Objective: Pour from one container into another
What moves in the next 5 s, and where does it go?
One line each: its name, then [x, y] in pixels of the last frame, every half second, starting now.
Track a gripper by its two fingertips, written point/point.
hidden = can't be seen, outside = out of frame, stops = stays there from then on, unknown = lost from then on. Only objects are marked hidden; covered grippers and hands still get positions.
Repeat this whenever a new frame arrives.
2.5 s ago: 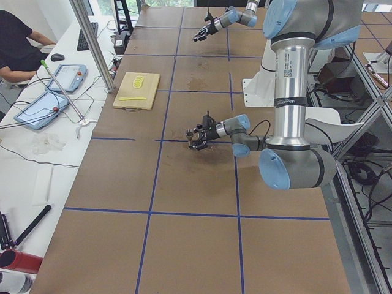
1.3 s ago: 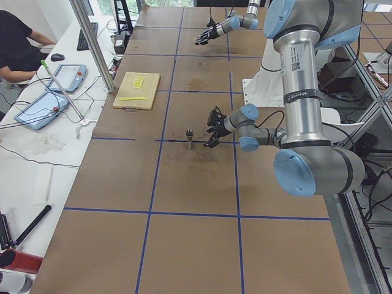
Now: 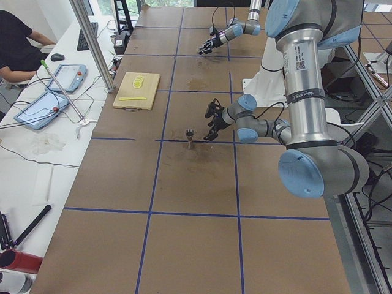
robot's left gripper: [205, 139]/[209, 126] [204, 139]/[208, 126] [204, 138]/[208, 126] [204, 138]/[208, 126] [204, 138]/[208, 125] [207, 135]/[212, 123] [212, 129]/[216, 117] [210, 121]/[214, 109] [201, 106]/[205, 96] [186, 106]/[194, 97] [173, 109]/[182, 98]
robot's right gripper: [200, 54]/[200, 51] [199, 55]/[200, 51] [200, 55]/[200, 49] [200, 54]/[201, 48] [201, 53]/[201, 46] [206, 54]/[205, 47] [211, 52]/[209, 45] [219, 49]/[217, 44] [226, 48]/[223, 42] [223, 43]/[222, 37] [217, 33]/[216, 27]

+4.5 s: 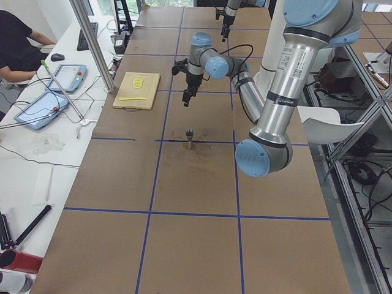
robot's left gripper: [186, 107]/[193, 97] [173, 109]/[182, 98] [154, 126]/[164, 113] [136, 156]/[147, 140] [148, 192]/[157, 172] [150, 206]/[159, 186] [151, 210]/[159, 190] [153, 210]/[161, 190] stops
robot's right gripper: [223, 43]/[222, 37] [217, 32]/[215, 26] [209, 20]/[206, 13] [199, 5]/outside [197, 1]/outside [195, 2]/outside [195, 3]/outside [195, 3]/outside [192, 4]/outside stops

